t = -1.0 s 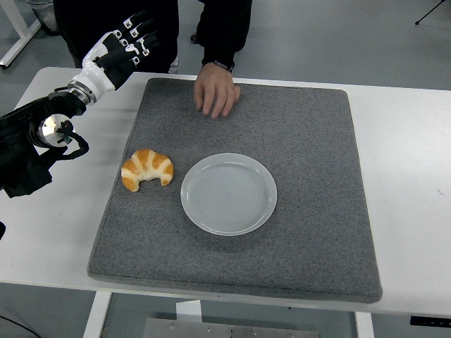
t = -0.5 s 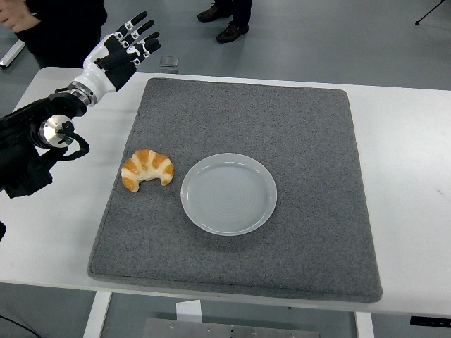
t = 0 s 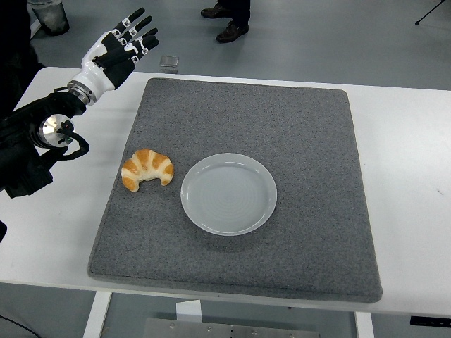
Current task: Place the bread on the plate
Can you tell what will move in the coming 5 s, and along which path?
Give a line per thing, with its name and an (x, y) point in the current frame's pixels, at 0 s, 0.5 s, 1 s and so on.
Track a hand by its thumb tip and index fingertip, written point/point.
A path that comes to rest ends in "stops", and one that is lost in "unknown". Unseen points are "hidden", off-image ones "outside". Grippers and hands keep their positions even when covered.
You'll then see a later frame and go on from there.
croissant bread: (147, 168) (147, 168) (147, 168) (147, 168) (147, 168) (147, 168) (147, 168) (147, 168) (146, 168) (142, 141) (139, 119)
black and white robot hand: (158, 39)/(157, 30) (159, 43)/(157, 32) (149, 28)/(149, 17) (187, 62)/(178, 38) (165, 142)/(190, 90) (142, 175)/(171, 126) (148, 182)/(173, 132) (154, 189)/(177, 140) (156, 180)/(170, 159) (152, 151)/(166, 131) (149, 130)/(162, 108)

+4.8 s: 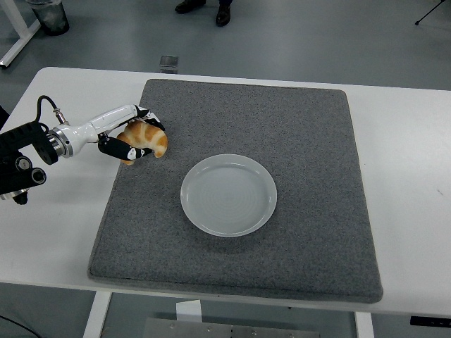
croissant bread: (142, 140) (134, 85) (150, 52) (237, 109) (233, 177) (229, 181) (225, 185) stops
black and white robot hand: (151, 151)/(165, 130) (144, 96)/(157, 73) (160, 64)/(174, 40) (245, 124)/(268, 103) (240, 187)/(263, 173) (235, 191)/(258, 177) (231, 196)/(254, 178) (229, 200)/(258, 167) (229, 179)/(258, 127) (226, 101)/(232, 44) (191, 42)/(183, 25)

